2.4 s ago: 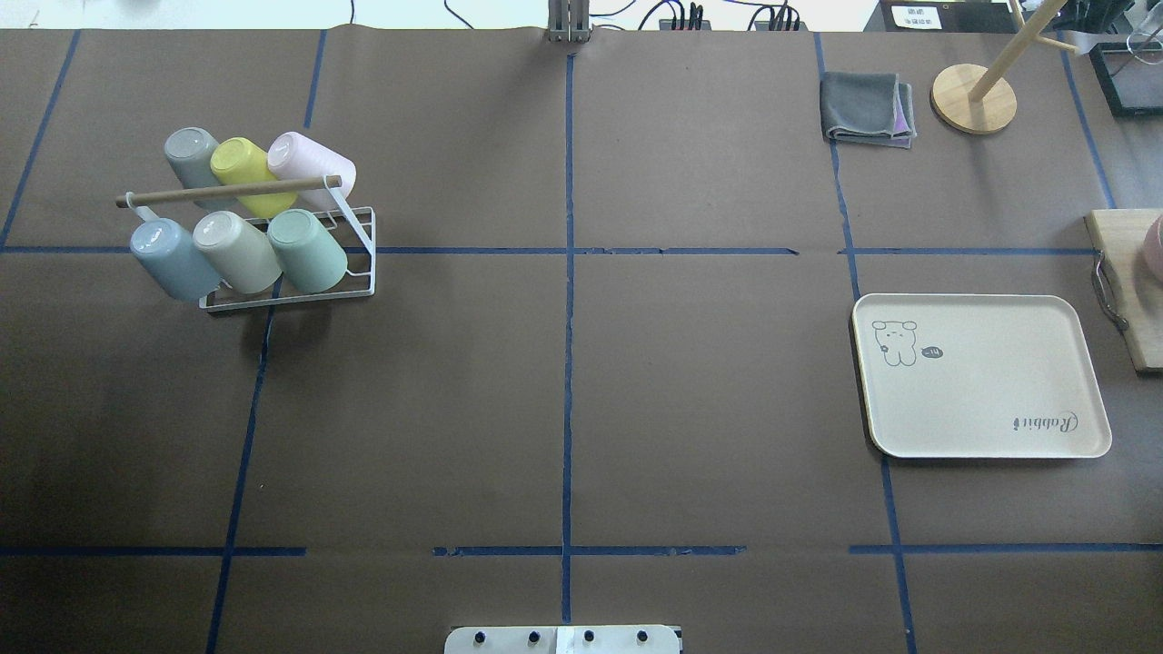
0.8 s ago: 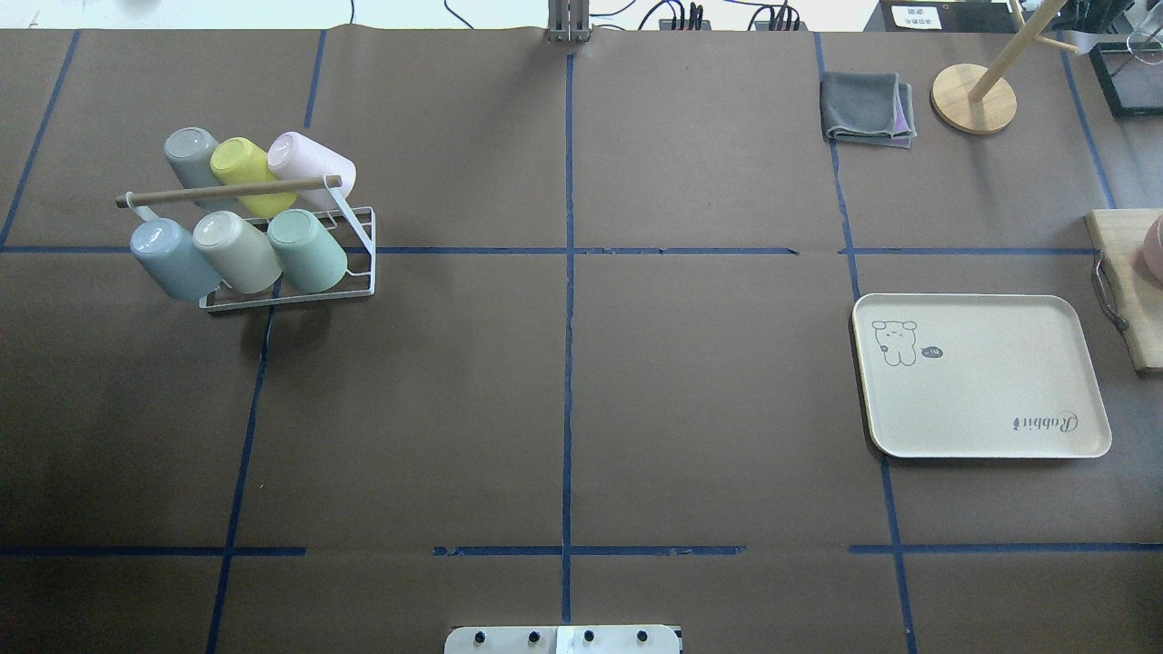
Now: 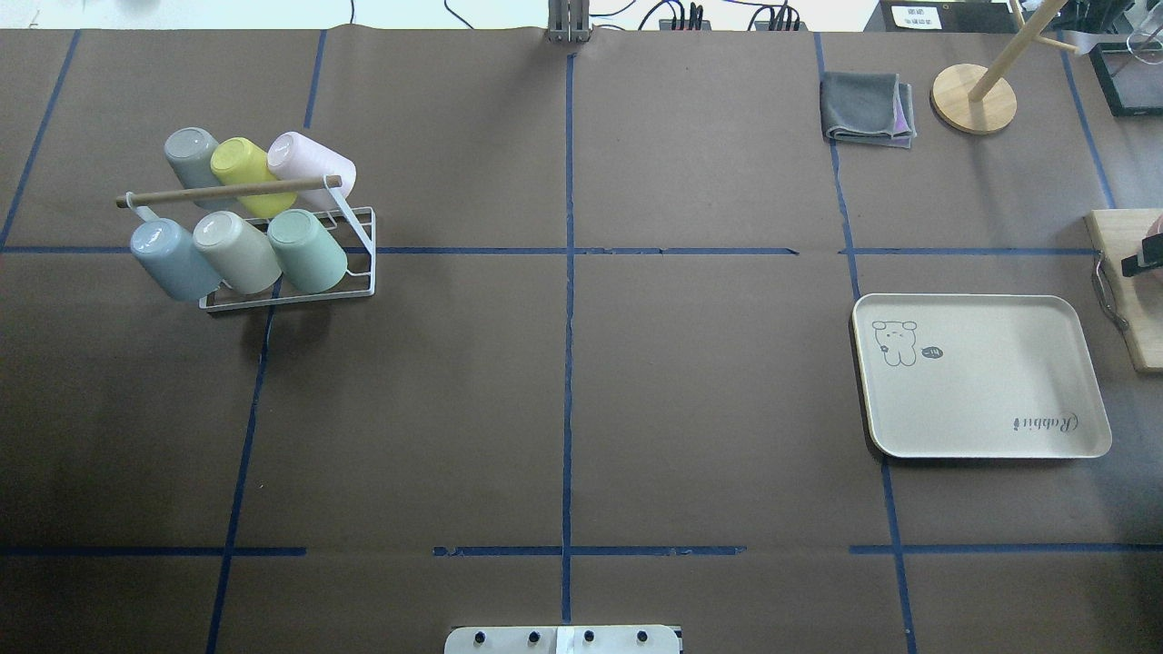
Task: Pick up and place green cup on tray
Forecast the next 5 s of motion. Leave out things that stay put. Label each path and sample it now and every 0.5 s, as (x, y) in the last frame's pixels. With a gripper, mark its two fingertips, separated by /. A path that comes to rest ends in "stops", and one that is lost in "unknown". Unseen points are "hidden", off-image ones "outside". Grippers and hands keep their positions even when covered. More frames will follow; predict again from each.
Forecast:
cream rabbit tray: (979, 376) (979, 376) (979, 376) (979, 376) (979, 376) (978, 374) (971, 362) (955, 338) (914, 274) (811, 253) (655, 322)
robot's right gripper: (1128, 270)/outside (1082, 323)/(1147, 330) (1069, 354)/(1133, 358) (1066, 371)/(1130, 375) (1067, 377)/(1122, 380) (1087, 382)/(1096, 383) (1088, 380)/(1091, 380) (1089, 346)/(1092, 347) (1052, 294)/(1055, 295) (938, 273)/(941, 274) (772, 335)/(775, 335)

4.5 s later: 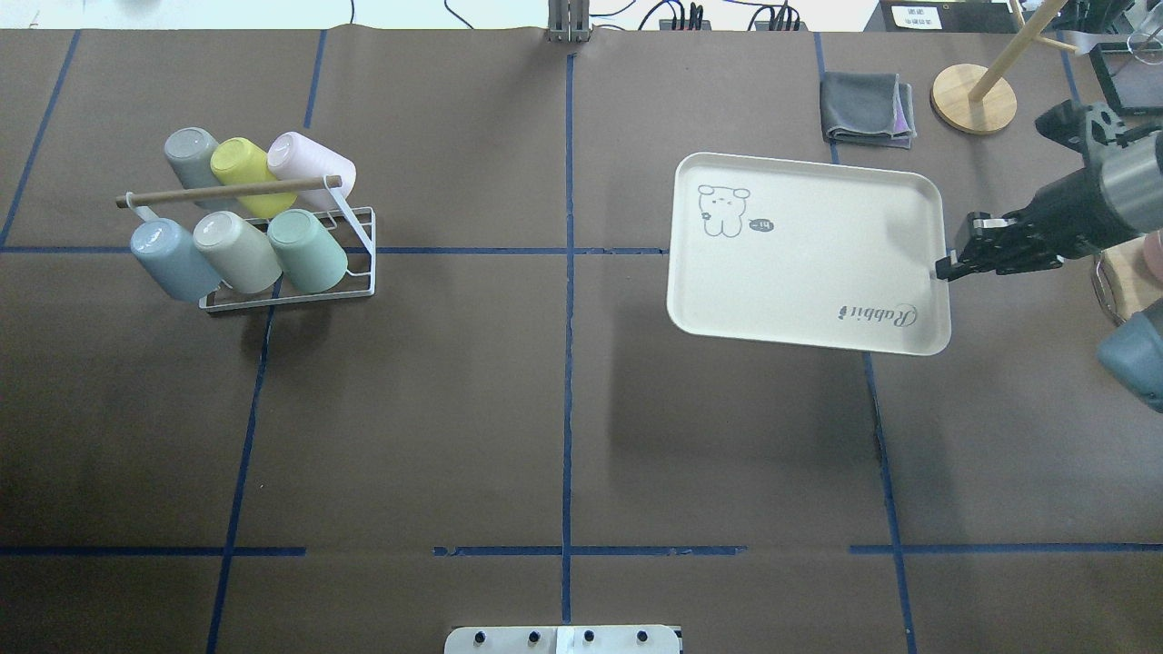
cream rabbit tray: (809, 253) (653, 323) (567, 374) (558, 382) stops
robot's left gripper: outside outside outside outside outside outside outside outside outside/(18, 233) (70, 193)/(99, 293) (153, 194)/(127, 284)
robot's right gripper: (935, 273)/(938, 274) (769, 336)/(772, 337) (690, 379)/(693, 380) (678, 387)/(681, 387) (662, 374)/(703, 378) (689, 324)/(757, 338) (747, 285)/(818, 301) (838, 265)/(909, 275) (913, 253)/(984, 255) (963, 256)/(1035, 252) (975, 258)/(1046, 252)

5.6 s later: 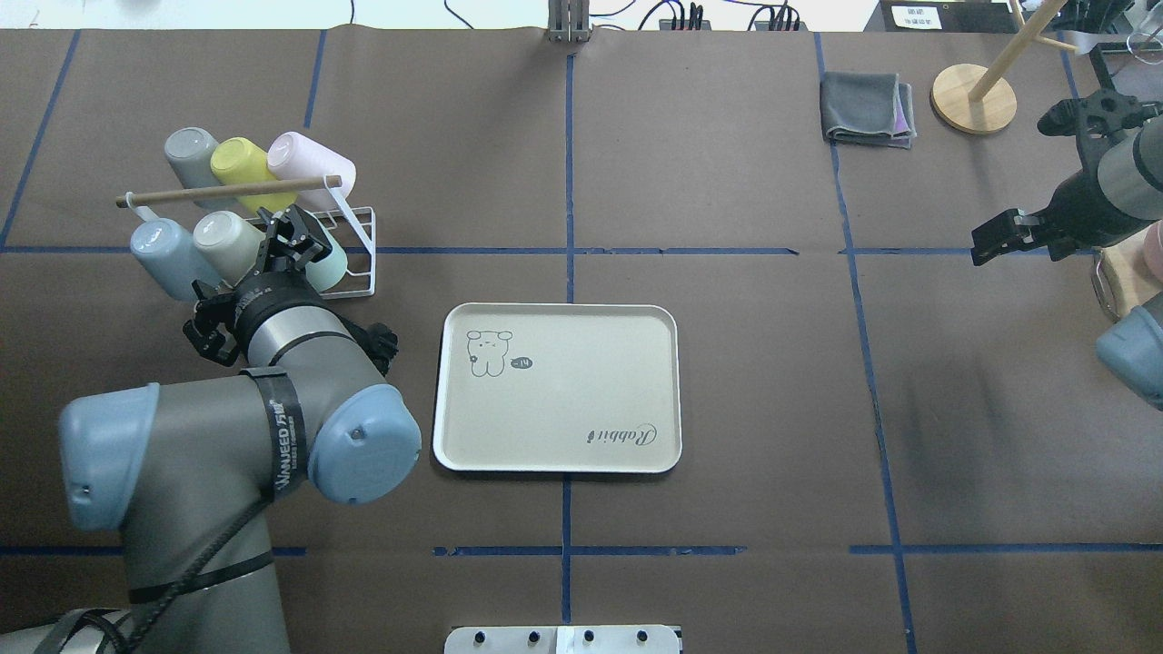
green cup: (307, 251) (307, 251) (307, 251) (307, 251) (307, 251) (306, 250) (304, 248) (302, 246) (297, 234) (292, 228) (289, 223)
robot's left gripper: (266, 216)/(205, 281) (310, 239)/(241, 289) (338, 243)/(269, 285) (351, 244)/(284, 281) (339, 228)/(274, 265) (331, 222)/(268, 259) (328, 222)/(267, 259) (318, 223)/(272, 250) (312, 208)/(267, 235) (308, 203)/(262, 230) (307, 199)/(261, 226)

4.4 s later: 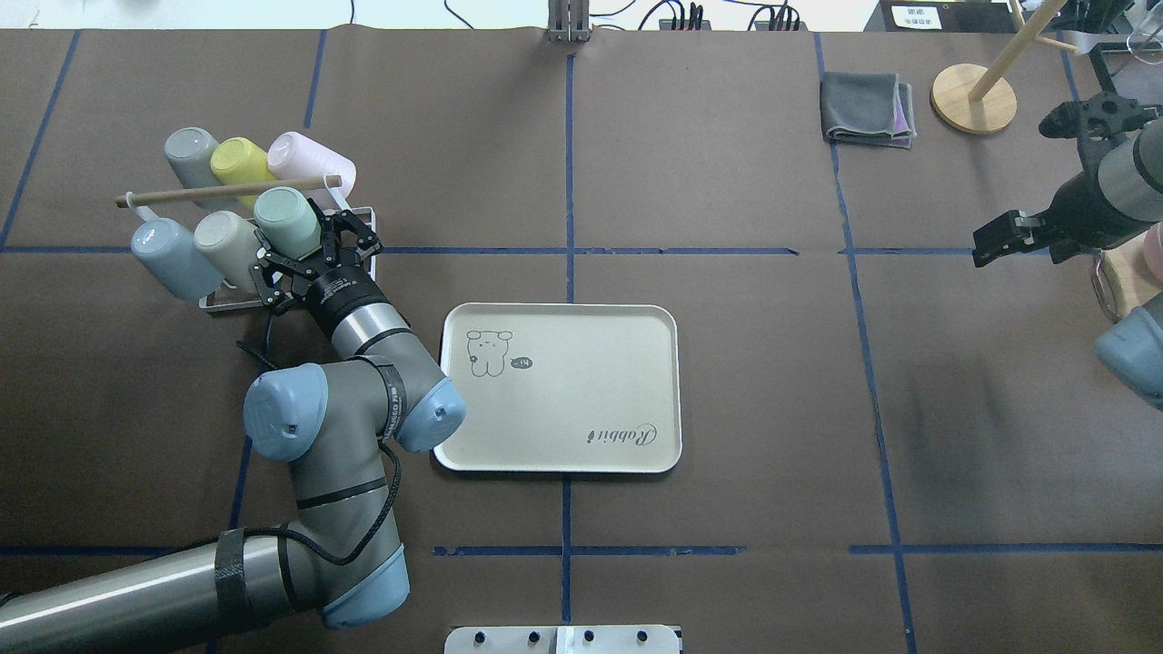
green cup: (293, 229) (291, 224) (280, 220) (264, 208) (244, 188) (225, 167) (270, 198) (352, 243) (452, 247) (513, 258) (542, 288)
robot's left gripper: (308, 204)/(262, 231) (309, 200)/(263, 228) (294, 196)/(246, 224) (288, 190)/(239, 219) (280, 179)/(229, 210) (259, 139)/(209, 179) (281, 163)/(256, 219) (356, 214)/(370, 274) (443, 230)/(475, 280) (496, 244)/(535, 284) (531, 271)/(569, 305)

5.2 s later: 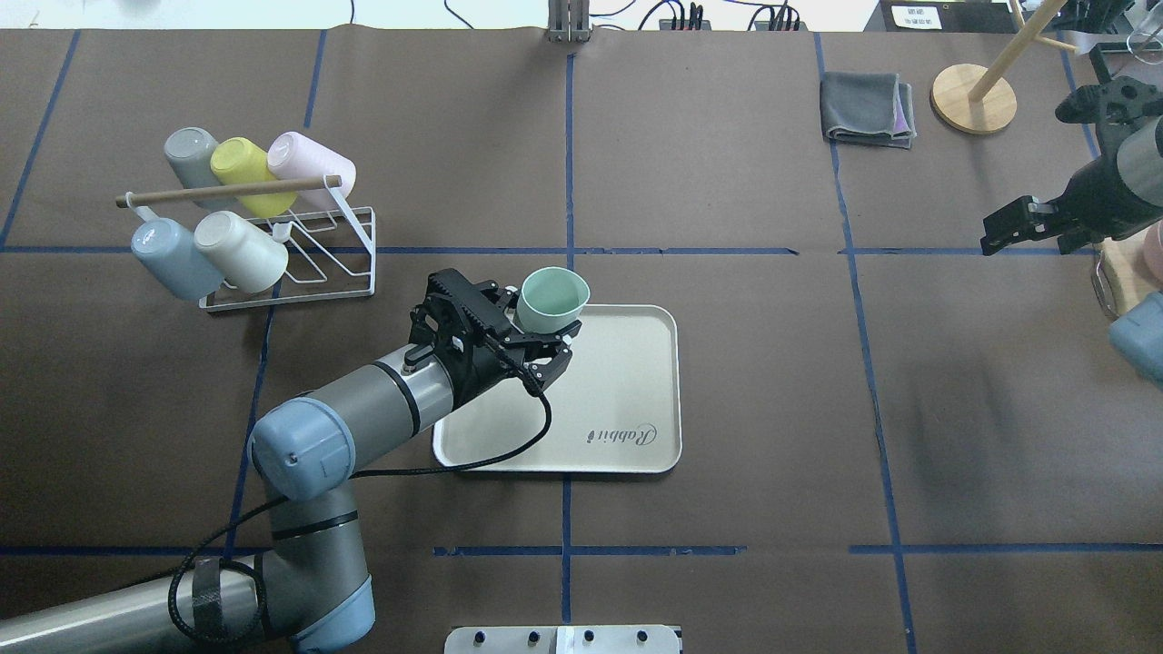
green cup: (551, 303) (557, 336) (563, 337) (567, 340) (569, 342) (569, 342) (570, 346) stops
robot's left gripper: (541, 292)/(578, 325) (549, 326)/(585, 358) (556, 324)/(592, 355) (558, 331)/(594, 362) (560, 331)/(595, 362) (560, 330)/(597, 362) (558, 327)/(602, 364) (557, 315)/(609, 359) (562, 242)/(619, 290) (460, 113)/(520, 159) outside/(223, 4)
robot's right gripper: (986, 249)/(1058, 248) (988, 251)/(1060, 250) (990, 253)/(1061, 251) (990, 253)/(1062, 251) (990, 252)/(1062, 251) (990, 252)/(1062, 251) (990, 252)/(1062, 251) (990, 252)/(1062, 251) (992, 248)/(1064, 248) (1015, 230)/(1086, 234) (1025, 217)/(1095, 223)

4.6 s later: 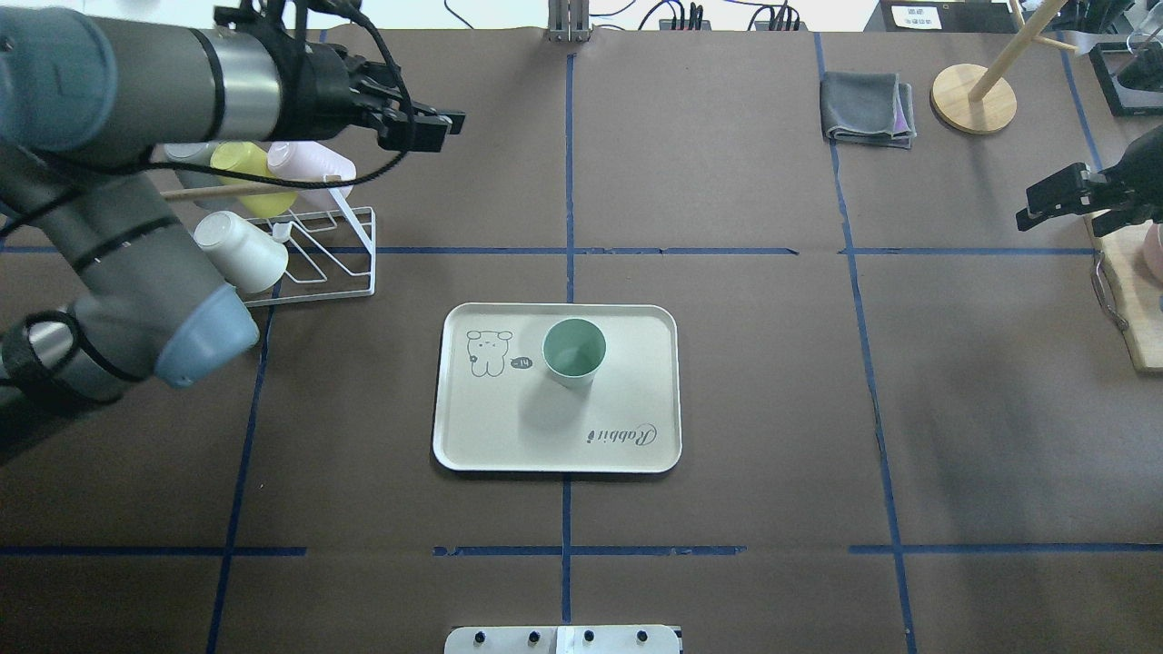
robot's left gripper: (397, 73)/(457, 116) outside outside outside outside outside outside outside outside stops
robot's right gripper: (1021, 225)/(1092, 230) (1026, 214)/(1097, 220) (1041, 204)/(1112, 211) (1094, 194)/outside outside outside outside outside outside outside outside

